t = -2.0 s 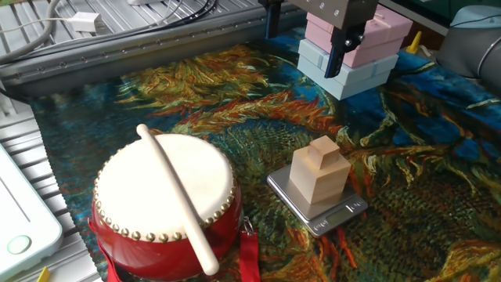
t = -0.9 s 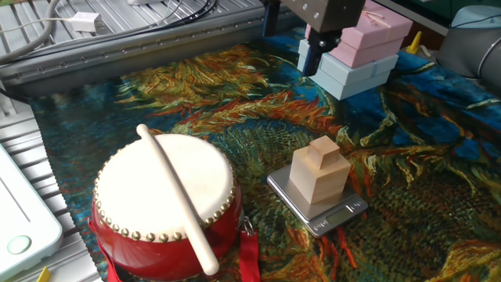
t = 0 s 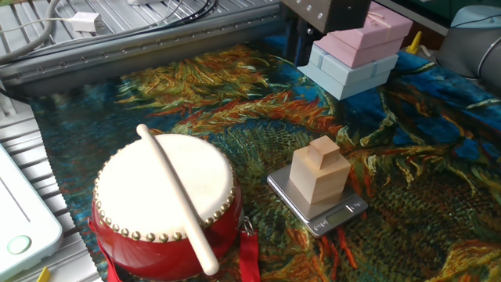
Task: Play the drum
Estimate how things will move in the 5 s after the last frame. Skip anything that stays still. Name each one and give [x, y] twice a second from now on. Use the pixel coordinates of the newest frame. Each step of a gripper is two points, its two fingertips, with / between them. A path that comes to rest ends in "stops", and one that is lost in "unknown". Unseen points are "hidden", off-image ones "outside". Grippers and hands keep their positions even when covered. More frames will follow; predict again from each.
parallel gripper: [289, 60]/[299, 67] [301, 63]/[306, 66] [301, 59]/[306, 63] [300, 58]/[305, 61] [299, 58]/[305, 61] [297, 56]/[302, 60] [288, 60]/[294, 63] [292, 59]/[297, 62] [302, 54]/[307, 57] [288, 52]/[292, 56] [273, 51]/[278, 54]

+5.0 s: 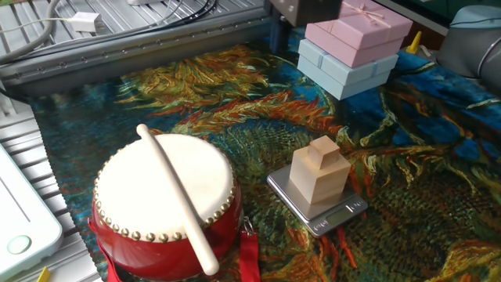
parallel gripper: [273, 51]/[278, 54] [260, 51]/[265, 54] [242, 53]/[247, 56] [237, 63]/[243, 66] [235, 81]/[241, 84] [235, 86]/[241, 90] [237, 78]/[243, 82] [234, 87]/[240, 91] [237, 99]/[243, 103] [235, 102]/[241, 106] [219, 106]/[225, 110]

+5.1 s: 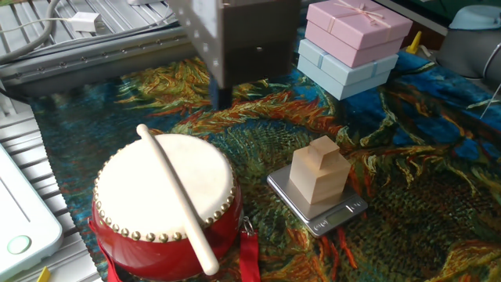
parallel gripper: [215, 107]/[221, 110] [194, 112]/[200, 117] [175, 124]/[182, 128] [157, 132]/[168, 136] [145, 145]/[157, 149] [121, 157]/[134, 160] [109, 173]/[125, 173] [115, 180]/[137, 181] [117, 181]/[160, 184] [106, 173]/[159, 176] [97, 159]/[127, 162]

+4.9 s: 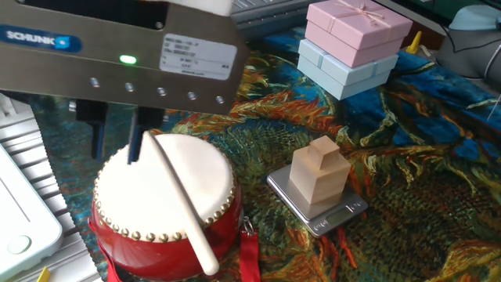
parallel gripper: [99, 161]/[131, 164] [93, 151]/[110, 155] [119, 158]/[144, 159] [153, 168]/[192, 166] [147, 168]/[201, 157] [156, 175]/[207, 157] [157, 186]/[210, 169] [155, 182]/[208, 166] [160, 175]/[213, 160] [165, 169]/[217, 154] [176, 172]/[227, 157]

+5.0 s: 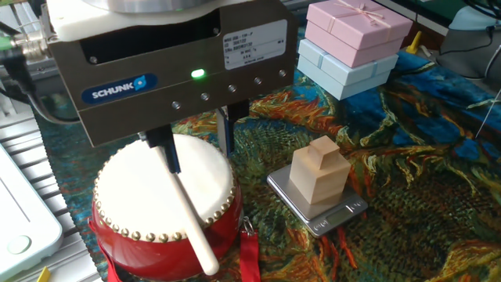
parallel gripper: [176, 172]/[227, 157] [174, 180]/[225, 164] [173, 203]/[224, 186] [176, 236]/[227, 219] [171, 250]/[222, 232] [172, 252]/[220, 233] [172, 254]/[218, 235] [166, 261]/[223, 236] [163, 272]/[228, 244] [171, 274]/[221, 254] [181, 270]/[207, 262]

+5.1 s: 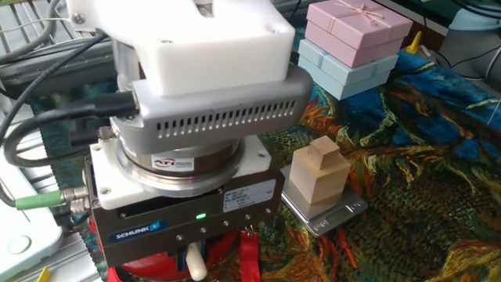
wooden drumstick: [181, 203] [180, 203] [180, 195] [182, 183] [184, 174] [187, 161] hidden hidden hidden [177, 218] [180, 204]
parallel gripper: [182, 269]/[204, 264] [181, 269]/[202, 264] [179, 262]/[200, 258] [179, 253]/[202, 249] [180, 248]/[206, 244] [182, 238]/[208, 234] [174, 253]/[199, 250] [160, 277]/[185, 277] [161, 280]/[185, 280] [166, 280]/[191, 280] [169, 276]/[195, 274]

